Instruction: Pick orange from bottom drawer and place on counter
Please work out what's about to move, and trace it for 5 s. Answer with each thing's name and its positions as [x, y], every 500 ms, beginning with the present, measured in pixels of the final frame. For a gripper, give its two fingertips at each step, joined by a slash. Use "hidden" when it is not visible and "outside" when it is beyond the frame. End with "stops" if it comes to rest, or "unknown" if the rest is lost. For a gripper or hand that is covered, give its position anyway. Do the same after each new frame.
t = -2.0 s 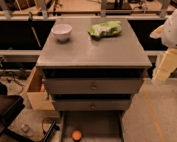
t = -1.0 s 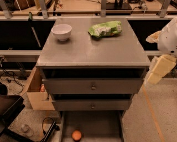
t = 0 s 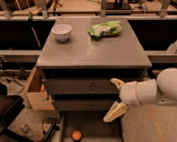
robot gripper: [111, 80]/[105, 120] [106, 83]/[98, 121] [100, 86]/[91, 121] [101, 88]/[92, 124] [104, 95]/[96, 130] [106, 105]/[102, 136] [107, 114]/[108, 141] [105, 114]/[105, 141] [101, 114]/[100, 141] [95, 117]/[96, 141] [91, 118]/[92, 141]

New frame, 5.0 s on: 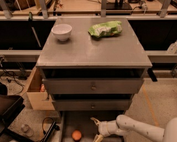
robot gripper: [91, 118]/[92, 141] [88, 119]/[89, 141] [85, 119]/[85, 141] [82, 118]/[82, 141] [81, 118]/[81, 141] [77, 121]/[77, 140] [75, 121]/[75, 139] [75, 122]/[75, 140] [76, 125]/[76, 141] [75, 126]/[76, 141] [74, 127]/[76, 141]

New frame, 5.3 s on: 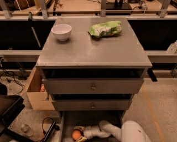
orange: [77, 135] [76, 135] [76, 135] [76, 135] [80, 133] [90, 130] [99, 126] [105, 122] [108, 120] [111, 115] [120, 103]
robot gripper: [74, 128]/[76, 141] [74, 129]/[74, 141] [73, 130]/[73, 141] [73, 130]/[74, 141] [77, 128]/[77, 139] [86, 124]/[86, 136] [96, 119]/[94, 133] [102, 115]/[100, 129] [104, 113]/[102, 127] [107, 108]/[105, 122] [116, 96]/[113, 110]

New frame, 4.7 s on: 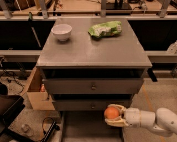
orange: [112, 113] [124, 98] [134, 79] [137, 63] [137, 53] [129, 51] [116, 49] [109, 48] [104, 47] [103, 48] [103, 50]
robot gripper: [108, 106]/[106, 121] [120, 91]/[116, 105] [131, 73]/[126, 85] [134, 58]/[128, 67] [134, 49]/[127, 56] [126, 47]/[120, 55] [114, 44]/[108, 53] [107, 43]/[101, 52] [102, 42]/[97, 51] [101, 43]/[96, 52] [101, 45]/[96, 54]

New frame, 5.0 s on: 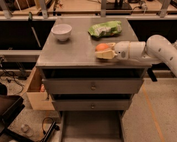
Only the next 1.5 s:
robot gripper: [101, 45]/[96, 54] [100, 45]/[95, 54] [100, 45]/[94, 56] [101, 44]/[93, 59]

